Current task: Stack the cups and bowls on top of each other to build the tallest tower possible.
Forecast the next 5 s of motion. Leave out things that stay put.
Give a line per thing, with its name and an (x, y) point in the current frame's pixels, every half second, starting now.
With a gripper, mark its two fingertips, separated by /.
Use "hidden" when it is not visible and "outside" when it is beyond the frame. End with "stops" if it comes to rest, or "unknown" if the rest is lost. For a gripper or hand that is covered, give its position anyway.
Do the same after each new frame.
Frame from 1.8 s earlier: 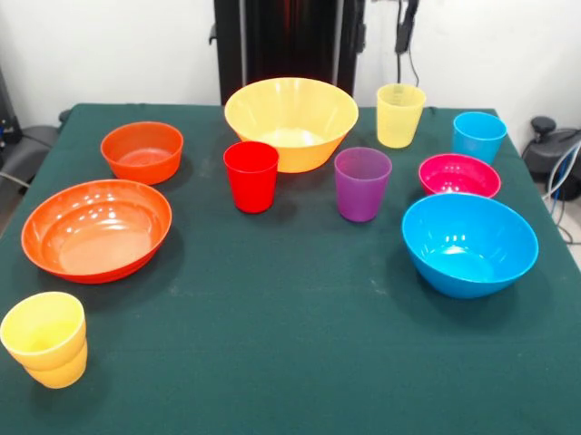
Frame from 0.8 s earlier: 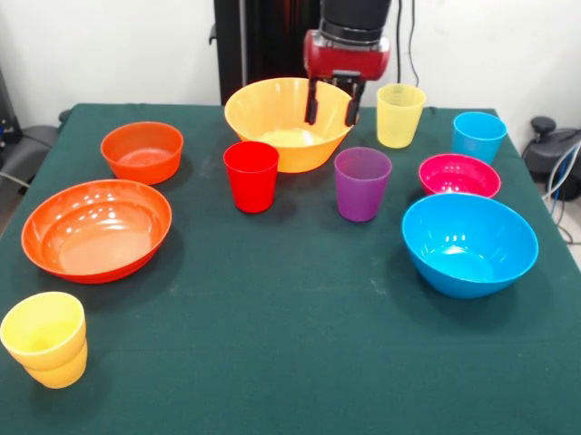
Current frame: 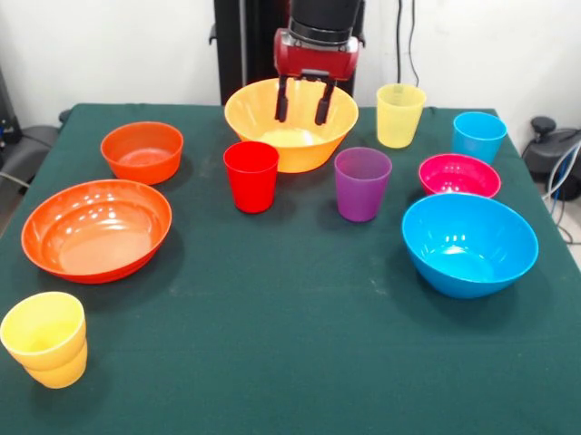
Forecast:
gripper: (319, 123)/(290, 121) (314, 121)/(285, 119) (304, 132)/(275, 130) (283, 150)/(253, 148) (278, 156)/(249, 154) (279, 157)/(249, 155) (286, 161)/(257, 160) (292, 164)/(262, 163) stops

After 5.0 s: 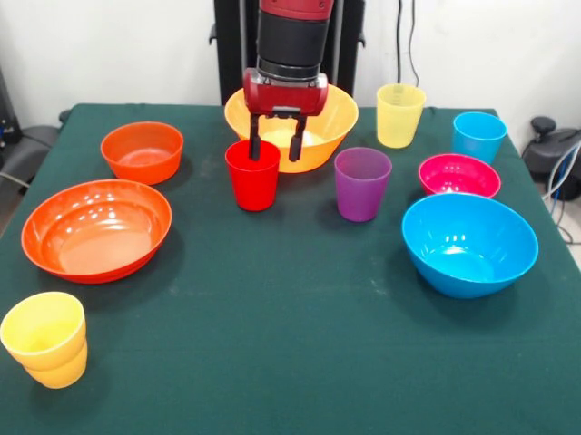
red cup: (253, 174) (253, 174) (253, 174) (259, 170) (256, 167) (251, 167) (249, 168) (240, 178) (228, 196) (226, 219) (244, 242)
large yellow bowl: (291, 123) (291, 123) (291, 122) (292, 118) (294, 113) stops
gripper: (292, 160)/(263, 159) (297, 164)/(269, 164) (299, 165)/(271, 166) (300, 166)/(272, 166) (277, 165)/(277, 165) (277, 165)/(277, 165) (276, 167)/(276, 167) (268, 177)/(268, 177) (257, 196)/(257, 196) (251, 218)/(251, 218) (277, 243)/(277, 243)

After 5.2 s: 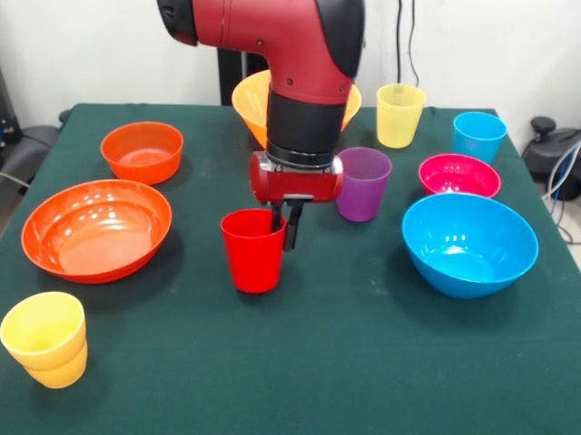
red cup: (254, 249) (254, 260) (246, 279) (245, 289) (246, 294) (248, 298) (250, 301) (251, 317) (242, 333) (237, 345) (238, 349)
gripper: (285, 248)/(285, 248) (287, 263)/(287, 263) (279, 283)/(279, 283) (279, 292)/(279, 292) (280, 298)/(280, 298) (282, 301)/(282, 301) (285, 303)/(285, 303) (287, 319)/(287, 319) (279, 336)/(279, 336) (276, 347)/(276, 347) (276, 351)/(276, 351)

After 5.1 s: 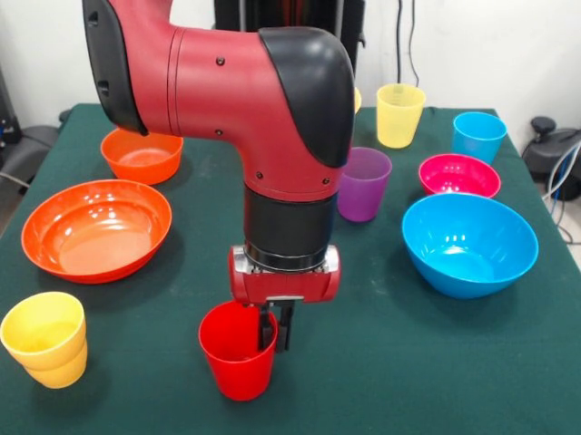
gripper: (277, 350)/(277, 350) (277, 345)/(277, 345) (278, 349)/(269, 349) (291, 349)/(252, 350) (290, 347)/(250, 348) (283, 327)/(241, 327) (267, 304)/(220, 302) (226, 292)/(178, 289) (183, 285)/(136, 281) (164, 282)/(119, 278) (159, 286)/(114, 283)

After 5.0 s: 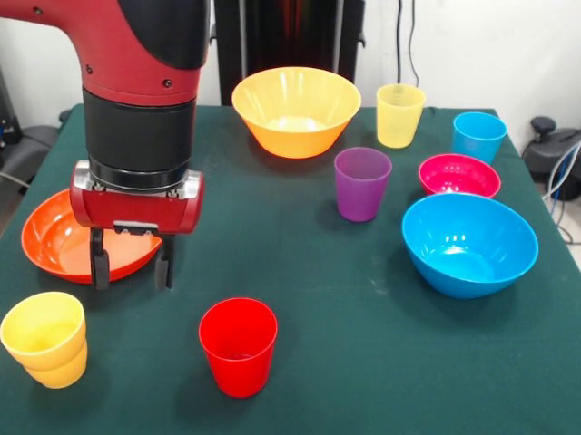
gripper: (160, 287)/(115, 284) (158, 297)/(114, 296) (149, 305)/(106, 306) (143, 307)/(101, 309) (147, 309)/(104, 311) (159, 313)/(115, 316) (150, 313)/(107, 316) (128, 311)/(84, 313) (135, 314)/(90, 318) (139, 316)/(94, 320) (129, 315)/(85, 320)

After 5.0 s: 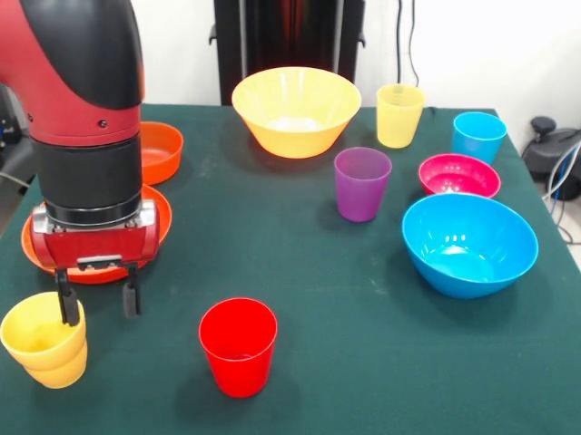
red cup: (239, 346) (239, 346) (239, 346) (239, 346) (239, 346) (239, 346) (239, 346) (239, 346) (242, 346) (256, 346) (261, 350)
ridged yellow cup: (47, 339) (47, 339) (47, 339) (53, 332) (66, 319) (63, 319) (52, 324) (73, 321) (135, 310) (184, 296) (199, 282)
gripper: (127, 314)/(82, 319) (98, 309)/(54, 313) (107, 310)/(64, 314) (125, 312)/(85, 317) (132, 311)/(95, 316) (84, 314)/(84, 314) (90, 315)/(90, 315) (126, 310)/(126, 310) (199, 293)/(199, 293) (240, 276)/(240, 276) (234, 269)/(234, 269)

